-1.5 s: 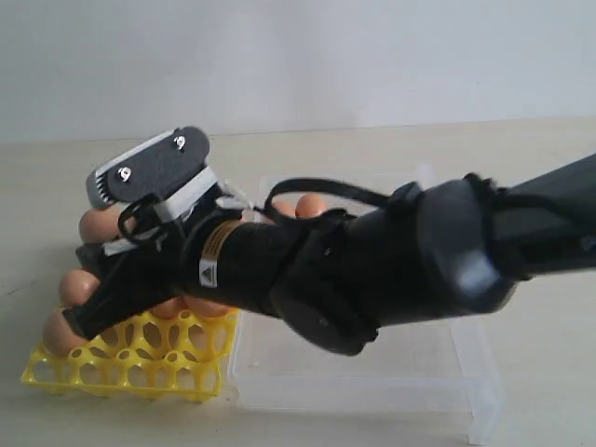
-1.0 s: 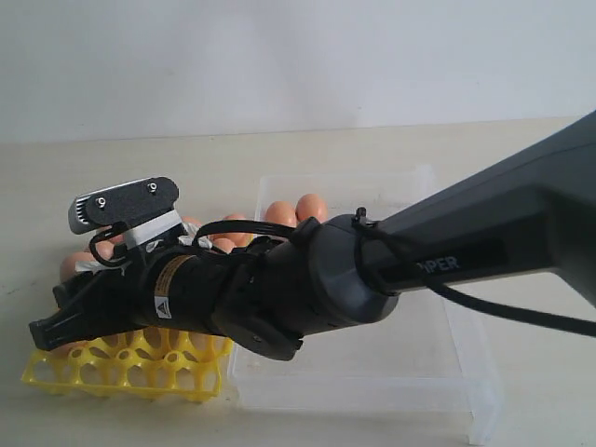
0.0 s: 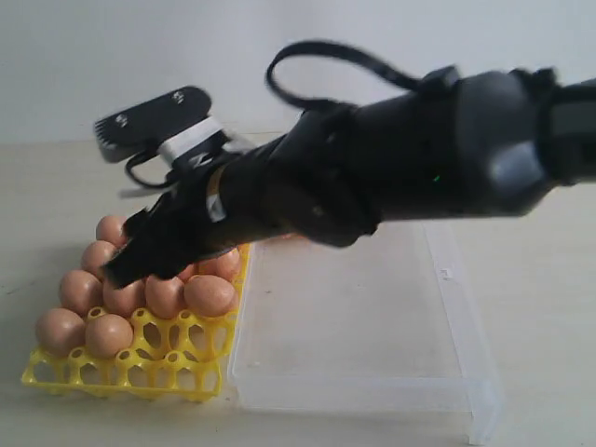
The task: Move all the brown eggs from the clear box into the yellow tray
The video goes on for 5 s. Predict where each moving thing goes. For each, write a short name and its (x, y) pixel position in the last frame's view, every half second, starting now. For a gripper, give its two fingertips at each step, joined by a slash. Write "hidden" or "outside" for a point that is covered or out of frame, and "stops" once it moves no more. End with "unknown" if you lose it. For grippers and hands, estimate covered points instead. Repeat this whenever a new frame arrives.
brown egg: hidden hidden hidden (311, 212) hidden hidden hidden (153, 337) stops
robot's right gripper: (130, 256)/(183, 221) (289, 200)/(335, 195) (295, 184)/(336, 184) (293, 202)/(333, 202) (299, 205)/(334, 203) (125, 240)/(171, 211) (114, 319)/(157, 283) (110, 326)/(161, 284) (203, 207)/(245, 187) (282, 191)/(317, 189) (276, 206)/(310, 204)

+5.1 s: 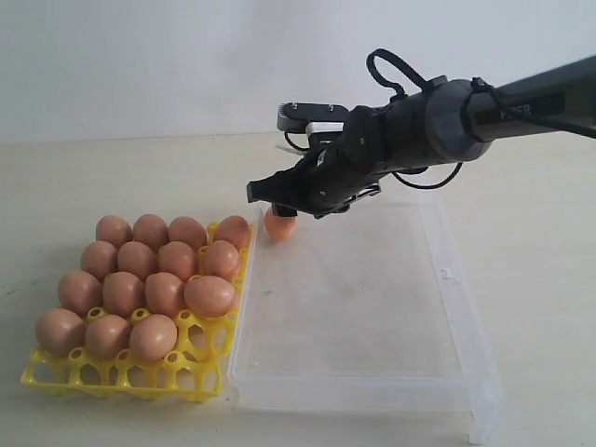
brown egg: (280, 222) (282, 220) (283, 218) (285, 216) (254, 218) (224, 219) (196, 241) (192, 315) (202, 335) stops
robot's right gripper: (274, 208)/(309, 206) (268, 205)/(310, 202) (270, 220)/(310, 216) (270, 214)/(307, 210) (269, 219)/(302, 216) (279, 182)/(314, 175) (166, 269)/(209, 241) (164, 328)/(211, 303) (209, 254)/(213, 252) (298, 157)/(298, 157) (473, 19)/(473, 19)

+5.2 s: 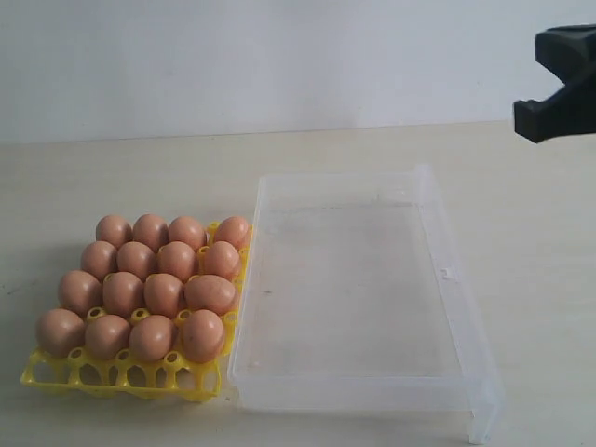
robot's right gripper: (541, 37)/(541, 37) outside outside outside outside outside outside outside outside stops

